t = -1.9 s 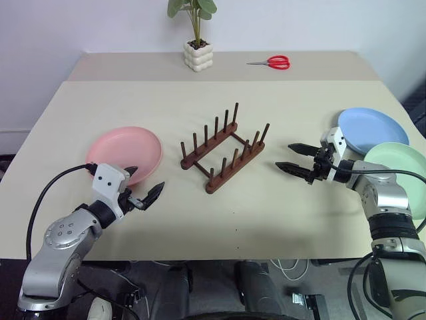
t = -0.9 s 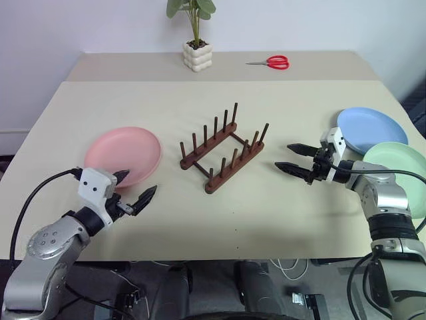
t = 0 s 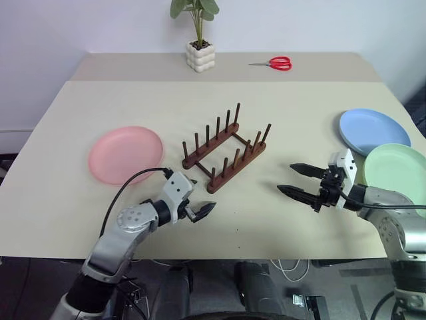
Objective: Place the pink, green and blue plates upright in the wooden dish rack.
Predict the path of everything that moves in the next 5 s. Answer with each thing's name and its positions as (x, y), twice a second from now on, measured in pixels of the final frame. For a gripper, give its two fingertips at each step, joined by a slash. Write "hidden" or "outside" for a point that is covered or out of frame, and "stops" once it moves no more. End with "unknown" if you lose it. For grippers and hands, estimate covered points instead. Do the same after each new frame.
wooden dish rack: (224, 152) (230, 148) (249, 153) (268, 158) (273, 159) (274, 159) (271, 149) (268, 140) stops
left gripper: (197, 181)/(216, 203) (207, 175)/(222, 185) (220, 174)/(231, 186) (234, 173)/(241, 187) (233, 172)/(239, 191) (233, 193)/(235, 195) (236, 173)/(239, 175) (231, 161)/(234, 162) (232, 164)/(235, 165) (254, 180)/(256, 183) (263, 188)/(265, 191)
right gripper: (290, 165)/(277, 185) (293, 163)/(279, 183) (300, 175)/(284, 195) (307, 186)/(289, 206) (309, 186)/(293, 202) (307, 194)/(305, 196) (301, 175)/(298, 177) (295, 164)/(292, 166) (304, 161)/(298, 165) (360, 176)/(337, 187) (384, 176)/(352, 190)

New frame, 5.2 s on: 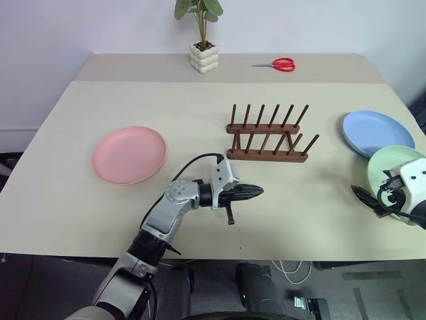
pink plate: (129, 155) (129, 155) (129, 155) (129, 152) (130, 148) (158, 101) (183, 75) (197, 77) (223, 64) (302, 40) (308, 80)
left gripper: (262, 189)/(264, 191) (236, 176)/(242, 180) (128, 120)/(158, 132) (98, 138)/(114, 141) (96, 144)/(100, 147) (115, 87)/(119, 87) (135, 55)/(141, 55) (142, 52)/(153, 51) (124, 47)/(160, 44) (159, 110)/(189, 123) (205, 164)/(225, 186)
right gripper: (383, 171)/(351, 185) (358, 162)/(331, 181) (273, 156)/(263, 194) (251, 156)/(245, 193) (245, 154)/(240, 190) (224, 120)/(217, 158) (205, 112)/(202, 138) (200, 123)/(203, 131) (222, 106)/(222, 113) (297, 67)/(288, 72) (317, 88)/(309, 90)

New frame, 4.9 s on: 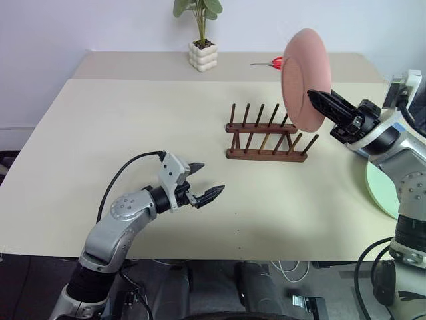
pink plate: (306, 80) (313, 80) (319, 89) (321, 104) (318, 116) (313, 115) stops
green plate: (404, 185) (404, 185) (404, 185) (404, 185) (407, 187) (404, 184) (404, 184) (411, 123) (405, 31) (334, 53) (289, 74)
left gripper: (205, 164)/(225, 185) (204, 166)/(224, 187) (204, 165)/(224, 186) (204, 164)/(225, 185) (205, 165)/(226, 185) (236, 175)/(249, 202) (242, 178)/(254, 207) (240, 177)/(253, 206) (238, 176)/(251, 203) (231, 173)/(246, 200) (226, 172)/(243, 198)
right gripper: (315, 89)/(307, 91) (325, 85)/(317, 86) (331, 89)/(324, 90) (345, 90)/(334, 90) (391, 77)/(371, 76) (394, 164)/(363, 175) (373, 187)/(357, 195) (388, 139)/(378, 144) (393, 56)/(385, 57) (335, 64)/(328, 64) (300, 72)/(291, 73)

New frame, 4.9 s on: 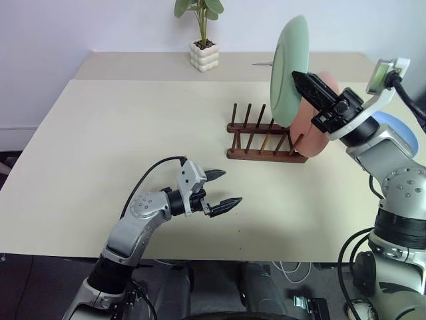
green plate: (290, 71) (287, 86) (285, 101) (284, 115) (280, 114) (276, 112) stops
blue plate: (382, 137) (382, 137) (382, 137) (382, 137) (379, 134) (376, 131) (383, 127) (397, 98) (317, 16) (248, 54) (239, 81)
left gripper: (226, 172)/(243, 198) (225, 171)/(242, 197) (223, 170)/(240, 195) (222, 169)/(240, 195) (223, 171)/(241, 196) (224, 172)/(241, 196) (224, 172)/(241, 197) (223, 171)/(240, 197) (222, 172)/(240, 197) (202, 169)/(221, 191) (199, 167)/(217, 189)
right gripper: (300, 71)/(292, 72) (300, 75)/(288, 78) (301, 79)/(284, 84) (311, 65)/(290, 79) (335, 104)/(314, 115) (358, 143)/(337, 151) (361, 147)/(347, 153) (363, 130)/(356, 134) (295, 35)/(288, 38) (249, 68)/(240, 71) (244, 86)/(236, 86)

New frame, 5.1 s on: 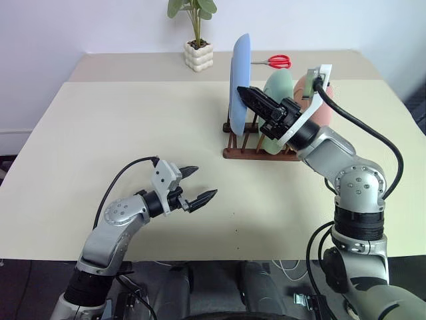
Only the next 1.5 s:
blue plate: (240, 85) (242, 98) (243, 109) (243, 111)
right gripper: (245, 87)/(237, 87) (248, 86)/(236, 86) (256, 82)/(235, 86) (262, 76)/(239, 87)

